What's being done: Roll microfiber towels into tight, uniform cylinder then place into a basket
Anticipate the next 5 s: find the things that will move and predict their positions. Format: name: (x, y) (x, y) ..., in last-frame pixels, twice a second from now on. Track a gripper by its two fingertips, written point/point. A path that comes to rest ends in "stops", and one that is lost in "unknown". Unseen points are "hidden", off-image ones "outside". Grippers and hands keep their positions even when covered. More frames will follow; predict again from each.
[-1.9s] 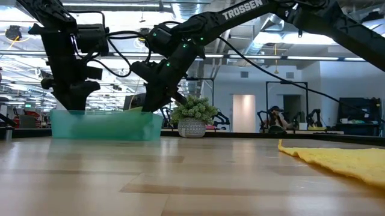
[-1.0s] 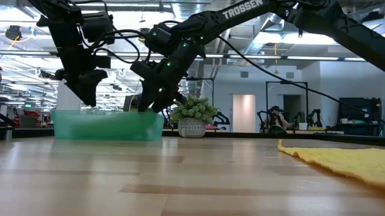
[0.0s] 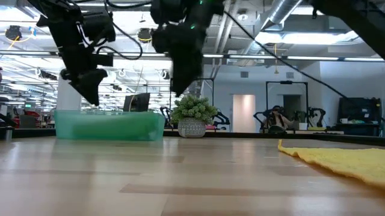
yellow microfiber towel: (352, 160) (352, 160) (352, 160) (352, 160) (352, 160) (352, 160) (347, 161) (341, 162) (335, 164) stops
robot's left gripper: (92, 102)/(95, 104) (114, 86)/(116, 86) (126, 61)/(126, 58) (140, 50)/(140, 47) (144, 46)/(144, 42) (144, 46)/(144, 42) stops
robot's right gripper: (171, 87)/(175, 92) (224, 77)/(213, 85) (240, 76)/(229, 75) (267, 95)/(254, 88) (297, 91)/(292, 91) (294, 126)/(293, 121) (282, 150)/(284, 145) (222, 141)/(223, 141) (242, 123)/(242, 123) (379, 138)/(378, 138) outside

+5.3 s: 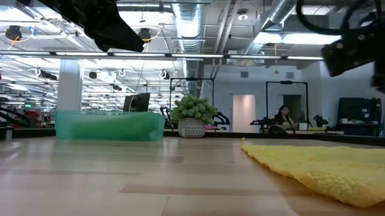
yellow microfiber towel: (334, 164) (334, 164) (334, 164) (334, 164) (306, 161) (272, 156) (259, 154) (253, 152) stops
robot's left gripper: (142, 48)/(142, 44) (142, 48)/(142, 44) (142, 48)/(142, 44) (142, 48)/(142, 44) (142, 50)/(143, 46) (142, 51)/(142, 47) (141, 58)/(140, 54) (140, 61)/(139, 59) (128, 75)/(120, 74) (134, 114)/(118, 124) (148, 129)/(135, 143)
robot's right gripper: outside (323, 142)/(323, 142) (311, 139)/(311, 139) (323, 141)/(323, 141) (285, 152)/(285, 152) (213, 145)/(213, 145) (206, 129)/(207, 130) (229, 113)/(229, 114) (277, 109)/(275, 110) (283, 102)/(270, 108) (307, 111)/(282, 117)

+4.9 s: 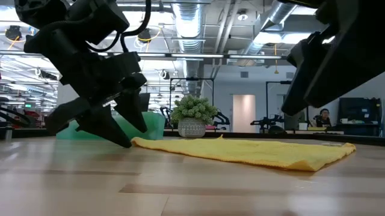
yellow microfiber towel: (253, 152) (253, 151) (254, 150) (255, 141) (255, 132) (253, 130) (249, 132) (245, 135) (243, 140) (247, 148) (248, 148)
robot's left gripper: (146, 130)/(132, 144) (149, 138)/(141, 147) (142, 148)/(142, 148) (137, 146)/(137, 146) (121, 124)/(121, 124) (109, 77)/(109, 77) (153, 81)/(153, 81) (171, 103)/(171, 103) (173, 105)/(173, 105) (171, 104)/(171, 109) (170, 119)/(167, 123)
robot's right gripper: (304, 101)/(279, 110) (317, 174)/(285, 160) (294, 172)/(285, 164) (311, 165)/(310, 165) (328, 108)/(327, 108) (344, 6)/(343, 6) (336, 83)/(336, 83) (330, 127)/(330, 127) (330, 132)/(330, 131) (317, 133)/(319, 129) (369, 119)/(362, 110)

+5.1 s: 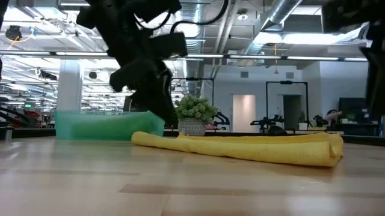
yellow microfiber towel: (248, 148) (248, 148) (248, 148) (248, 148) (249, 148) (271, 151) (297, 164) (300, 169) stops
robot's left gripper: (174, 117)/(172, 121) (174, 77)/(173, 81) (148, 34)/(149, 36) (139, 41)/(139, 44) (139, 41)/(140, 44) (139, 42)/(140, 44) (139, 42)/(140, 44) (139, 42)/(140, 44) (139, 65)/(137, 68) (182, 88)/(175, 91) (201, 125)/(198, 130)
robot's right gripper: (367, 114)/(362, 105) (301, 100)/(301, 93) (235, 99)/(236, 96) (191, 103)/(192, 103) (189, 132)/(190, 131) (221, 144)/(223, 143) (259, 151)/(262, 150) (238, 134)/(241, 133) (265, 102)/(267, 100) (299, 80)/(301, 79) (304, 83)/(306, 82)

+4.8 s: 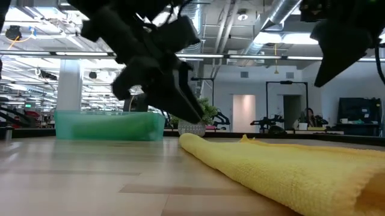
yellow microfiber towel: (298, 169) (300, 169) (266, 155) (263, 155) (260, 154) (260, 154) (261, 154) (262, 154) (264, 154) (267, 153) (272, 126)
robot's left gripper: (202, 112)/(197, 118) (198, 140)/(194, 145) (193, 134)/(191, 141) (192, 100)/(190, 105) (176, 73)/(165, 80) (179, 89)/(163, 101) (184, 87)/(167, 96) (202, 123)/(183, 141) (215, 154)/(201, 172) (204, 165)/(203, 166) (196, 115)/(196, 115)
robot's right gripper: (309, 85)/(311, 84) (301, 84)/(303, 83) (301, 84)/(303, 83) (302, 85)/(303, 84) (299, 77)/(298, 77) (324, 115)/(315, 113) (349, 142)/(310, 131) (331, 162)/(295, 145) (334, 168)/(299, 154) (319, 164)/(304, 158) (334, 130)/(331, 130)

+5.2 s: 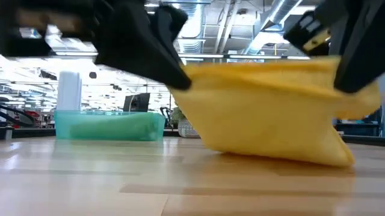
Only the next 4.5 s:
yellow microfiber towel: (274, 110) (263, 88) (256, 114) (261, 129) (264, 135) (269, 140) (271, 141) (269, 136) (266, 132) (263, 129)
robot's left gripper: (190, 86)/(190, 86) (201, 18)/(201, 18) (213, 63)/(213, 63) (218, 100)/(218, 100) (217, 109)/(217, 109) (210, 111)/(211, 115) (212, 110)/(209, 114) (213, 109)/(210, 112) (197, 118)/(193, 121) (203, 114)/(199, 118)
robot's right gripper: (341, 92)/(336, 93) (330, 52)/(329, 53) (305, 83)/(305, 83) (304, 114)/(305, 114) (299, 126)/(301, 126) (303, 127)/(306, 125) (288, 118)/(290, 116) (275, 111)/(276, 109) (272, 98)/(272, 98) (264, 99)/(264, 99)

